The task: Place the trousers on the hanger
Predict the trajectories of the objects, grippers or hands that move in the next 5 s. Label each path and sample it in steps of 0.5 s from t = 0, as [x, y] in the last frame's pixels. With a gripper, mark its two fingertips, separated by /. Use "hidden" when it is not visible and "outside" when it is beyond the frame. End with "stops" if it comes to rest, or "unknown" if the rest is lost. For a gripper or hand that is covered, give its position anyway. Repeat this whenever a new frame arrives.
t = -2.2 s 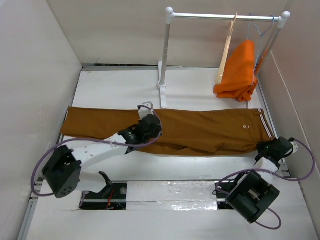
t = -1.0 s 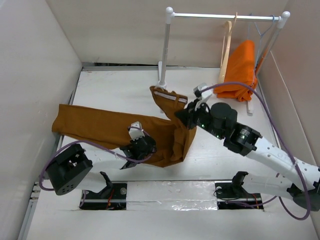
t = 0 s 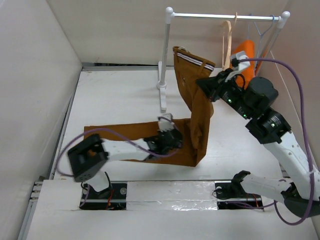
brown trousers: [171, 122] [155, 130] [134, 145] stops
wooden hanger: [227, 50] [227, 50] [229, 50] [228, 50] [229, 50] [230, 50] [229, 50] [230, 50] [227, 49] [230, 56] [212, 93]
robot's left gripper: [176, 137]/[177, 137] [114, 107]/[115, 106] [87, 110]/[88, 110] [129, 121]/[130, 120] [151, 133]/[152, 132] [145, 125]/[147, 125] [166, 133]/[167, 133] [177, 148]/[178, 148] [176, 147]/[177, 147] [179, 143]/[180, 143] [183, 122]/[192, 123]
robot's right gripper: [197, 79]/[197, 79] [144, 87]/[144, 87] [87, 141]/[98, 128] [152, 127]/[152, 127] [176, 148]/[176, 148] [182, 138]/[182, 138] [237, 60]/[257, 61] [230, 66]/[244, 65] [233, 62]/[236, 62] [237, 63]/[241, 63] [220, 104]/[223, 103]

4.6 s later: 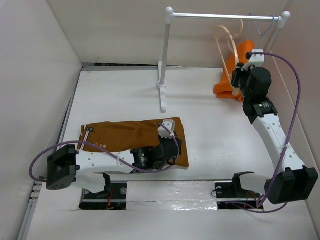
brown trousers: [134, 145] [134, 145] [134, 145] [134, 145] [134, 145] [134, 145] [134, 145] [134, 145] [134, 145] [136, 144] [144, 142]
wooden hanger: [230, 58] [208, 101] [201, 114] [202, 115] [202, 118] [199, 133] [200, 142] [192, 142] [187, 142] [185, 142] [179, 143]
robot's left gripper: [181, 140]/[182, 140] [184, 114]/[193, 115] [205, 105]/[214, 106] [208, 98]/[216, 99] [206, 99]/[207, 99] [194, 116]/[196, 116] [185, 131]/[187, 130] [176, 135]/[177, 134] [170, 136]/[171, 135] [168, 136]/[169, 135] [164, 137]/[165, 136]
robot's right gripper: [234, 70]/[238, 70] [215, 115]/[218, 115] [208, 130]/[211, 129] [208, 130]/[211, 130] [208, 132]/[213, 132] [203, 133]/[216, 130] [203, 135]/[203, 135] [190, 142]/[194, 141] [184, 143]/[189, 141] [179, 144]/[184, 142] [191, 136]/[191, 136]

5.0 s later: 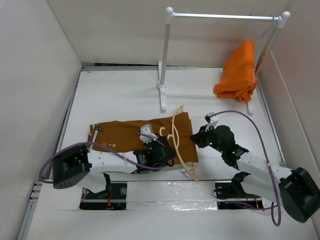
brown trousers: [144, 142] [164, 137] [170, 136] [170, 137] [169, 138] [172, 136] [177, 134] [178, 132] [179, 128] [183, 119] [197, 91]
wooden hanger: [179, 143] [170, 144] [165, 144] [161, 144] [160, 146] [167, 142] [173, 137] [175, 135] [176, 128] [180, 111] [190, 74]
robot's left gripper: [163, 137]/[165, 136] [153, 140]/[155, 139] [148, 140]/[149, 139] [149, 136]/[150, 135] [155, 129]/[157, 129] [161, 123]/[163, 123] [170, 115]/[172, 115] [172, 115]/[174, 115] [181, 104]/[185, 104] [159, 75]/[179, 74] [149, 97]/[167, 96]
robot's right gripper: [191, 136]/[191, 136] [211, 129]/[211, 129] [217, 128]/[217, 128] [217, 129]/[217, 129] [216, 130]/[216, 130] [210, 124]/[210, 124] [170, 146]/[176, 138] [167, 142]/[170, 140] [170, 136]/[171, 134] [176, 108]/[177, 108] [181, 65]/[183, 65]

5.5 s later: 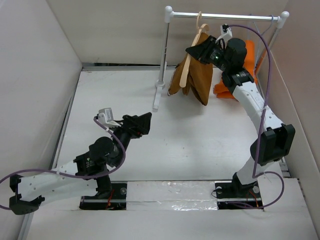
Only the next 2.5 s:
brown trousers: [193, 71] [197, 68] [202, 65] [204, 65] [197, 72] [202, 66]
wooden hanger: [193, 50] [198, 47] [203, 45] [207, 51] [209, 51] [211, 49]
robot's left gripper: [138, 115]/[151, 113] [137, 126]/[150, 124] [139, 127]/[153, 124] [141, 127]/[155, 125] [145, 128]/[159, 126] [148, 128]/[164, 126]
robot's right gripper: [187, 49]/[188, 50] [194, 47]/[195, 48] [199, 44]/[200, 44] [203, 53]/[205, 53] [214, 59]/[225, 58] [202, 113]/[216, 107]

